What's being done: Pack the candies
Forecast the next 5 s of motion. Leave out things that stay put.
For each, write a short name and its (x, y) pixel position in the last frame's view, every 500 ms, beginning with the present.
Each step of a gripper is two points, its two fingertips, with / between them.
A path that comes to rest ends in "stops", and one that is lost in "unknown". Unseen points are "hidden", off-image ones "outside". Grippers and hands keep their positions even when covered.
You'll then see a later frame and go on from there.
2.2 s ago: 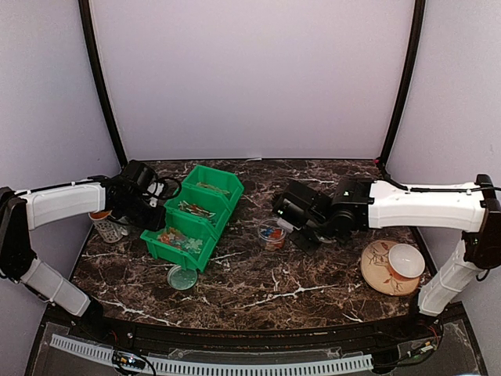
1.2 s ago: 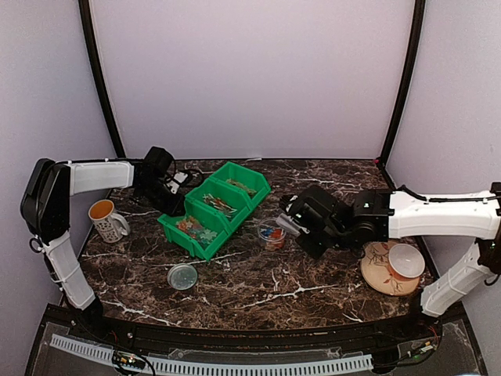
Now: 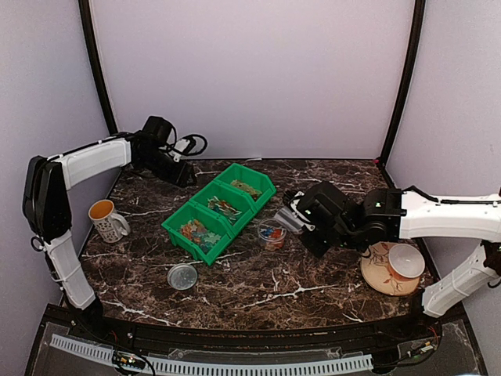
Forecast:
green three-compartment candy bin: (220, 212) (220, 212) (220, 212) (219, 211) (211, 212) (200, 221) (198, 235) (207, 241) (209, 241) (206, 242) (201, 247)
metal scoop: (295, 222) (296, 224) (295, 226) (294, 225) (294, 224) (287, 220) (274, 203) (272, 189) (269, 194) (263, 201) (255, 211)
robot's left gripper: (183, 180)/(196, 184) (196, 190)/(208, 193) (200, 196)/(207, 197) (204, 199)/(205, 199) (201, 196)/(203, 196) (181, 206)/(183, 206) (181, 226)/(183, 226) (192, 240)/(193, 240) (197, 241)/(198, 240) (192, 236)/(193, 236) (186, 239)/(188, 238)
robot's right gripper: (306, 230)/(307, 229) (307, 233)/(309, 231) (305, 234)/(307, 232) (304, 233)/(306, 232) (305, 232)/(307, 230) (302, 224)/(303, 223) (283, 214)/(284, 213) (284, 193)/(286, 191) (279, 204)/(280, 202) (277, 204)/(278, 203) (271, 218)/(272, 216)

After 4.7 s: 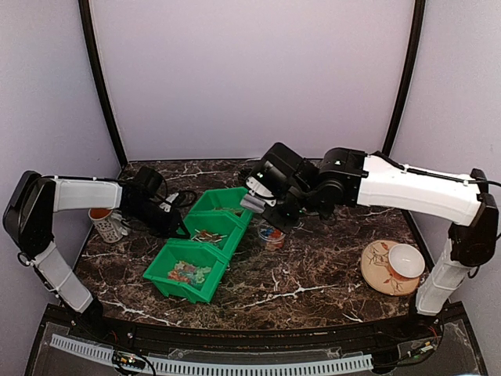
green three-compartment candy bin: (203, 243) (199, 251) (196, 253) (193, 253) (190, 254) (187, 253) (186, 249) (187, 249) (189, 249) stops
metal scoop: (259, 206) (251, 216) (235, 221) (225, 222) (223, 221) (225, 223) (222, 220) (222, 218) (225, 216) (228, 214) (232, 213)
robot's left gripper: (188, 237)/(189, 237) (186, 241)/(187, 241) (184, 241)/(186, 241) (182, 239)/(184, 240) (177, 235)/(178, 236) (175, 240)/(177, 240) (173, 234)/(175, 235) (176, 233)/(178, 234) stops
robot's right gripper: (273, 210)/(274, 208) (268, 217)/(269, 215) (255, 222)/(256, 220) (243, 222)/(243, 220) (233, 224)/(234, 223) (235, 230)/(236, 228) (228, 228)/(229, 227) (231, 225)/(232, 224) (231, 222)/(232, 221) (232, 218)/(233, 217) (243, 218)/(244, 217)

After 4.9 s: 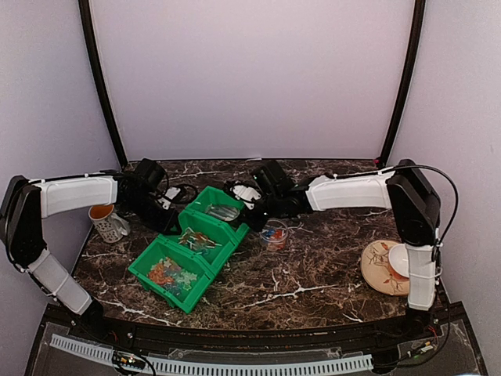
green three-compartment candy bin: (193, 248) (189, 247) (189, 250) (189, 254) (185, 255) (185, 255) (186, 255) (187, 254) (190, 251) stops
metal scoop: (230, 213) (244, 210) (238, 215) (228, 222) (226, 222) (226, 224) (224, 224) (224, 222) (230, 217) (238, 210) (257, 203)
robot's left gripper: (178, 231)/(180, 232) (175, 230)/(177, 231) (175, 235)/(177, 236) (175, 238)/(177, 239) (170, 238)/(172, 239) (172, 239)/(174, 239) (175, 239)/(176, 240) (176, 237)/(178, 238) (177, 233)/(178, 234) stops
robot's right gripper: (240, 219)/(241, 218) (255, 211)/(255, 210) (247, 222)/(247, 220) (235, 227)/(235, 226) (234, 228)/(234, 227) (237, 229)/(237, 228) (229, 232)/(230, 231) (231, 231)/(232, 230) (237, 224)/(238, 223) (246, 219)/(247, 218) (269, 203)/(270, 202)

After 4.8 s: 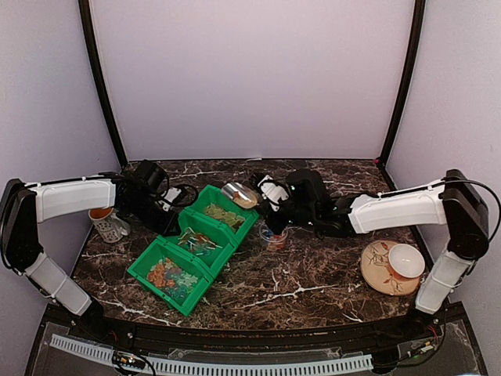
green three-compartment candy bin: (193, 248) (192, 247) (192, 247) (192, 247) (194, 246) (199, 241) (201, 238) (196, 250) (191, 258) (186, 256) (182, 254)
metal scoop: (248, 200) (276, 211) (298, 222) (290, 227) (289, 220) (293, 201) (287, 182) (265, 190) (242, 225) (235, 226) (234, 224)
robot's left gripper: (178, 232)/(179, 233) (176, 231)/(178, 232) (176, 231)/(178, 232) (176, 231)/(178, 232) (176, 231)/(178, 232) (183, 230)/(184, 230) (189, 231)/(190, 231) (182, 244)/(184, 244) (177, 244)/(179, 245) (174, 239)/(176, 240) (166, 236)/(168, 236)
robot's right gripper: (258, 208)/(259, 206) (295, 215)/(297, 213) (309, 229)/(310, 227) (302, 234)/(303, 233) (302, 227)/(303, 226) (308, 203)/(310, 201) (305, 188)/(306, 187) (272, 204)/(273, 202) (259, 224)/(259, 222) (251, 225)/(252, 223) (250, 223)/(251, 221)

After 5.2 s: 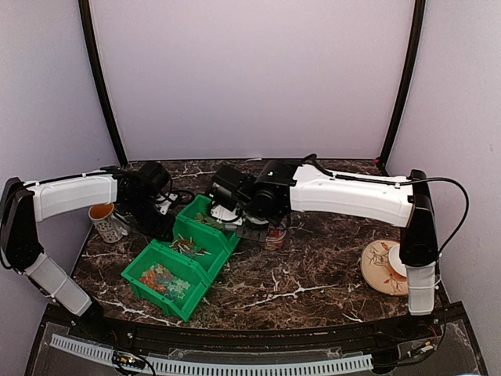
green three-compartment candy bin: (184, 256) (200, 259) (202, 267) (202, 270) (200, 269) (199, 269) (200, 269) (202, 266) stops
metal scoop: (235, 224) (246, 232) (249, 238) (248, 241) (244, 239) (243, 241) (244, 241) (247, 230) (258, 220) (281, 208) (308, 215)
clear plastic jar: (273, 234) (283, 239) (294, 244) (298, 246) stops
robot's left gripper: (170, 239)/(172, 240) (189, 238)/(191, 239) (196, 244)/(198, 246) (191, 246)/(193, 247) (187, 250)/(189, 251) (187, 250)/(188, 251) (189, 248)/(191, 249) (191, 246)/(193, 247) (190, 247)/(192, 249) (188, 246)/(190, 247) (186, 244)/(188, 245)
robot's right gripper: (251, 224)/(252, 222) (264, 228)/(265, 226) (274, 231)/(274, 229) (266, 241)/(266, 239) (251, 242)/(252, 240) (250, 248)/(250, 246) (252, 249)/(253, 247) (257, 238)/(258, 237) (267, 231)/(268, 230) (292, 219)/(293, 217) (320, 227)/(322, 226)

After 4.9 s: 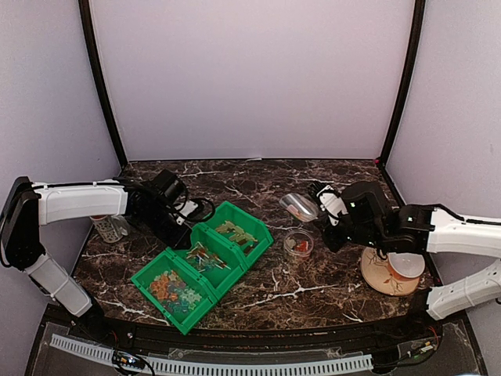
metal scoop: (306, 211) (312, 229) (315, 235) (315, 241) (313, 244) (308, 244) (303, 243) (294, 235) (288, 220) (294, 215) (302, 201)
clear plastic jar: (298, 246) (298, 246) (298, 246) (298, 246) (298, 246) (298, 246) (296, 245) (291, 240) (287, 228) stops
robot's right gripper: (316, 222)/(317, 221) (325, 239)/(326, 238) (325, 245)/(327, 243) (328, 250)/(329, 249) (325, 252)/(327, 250) (322, 250)/(323, 249) (318, 248)/(319, 247) (307, 239)/(308, 238) (300, 221)/(301, 220) (308, 219)/(309, 217) (315, 212)/(316, 211)

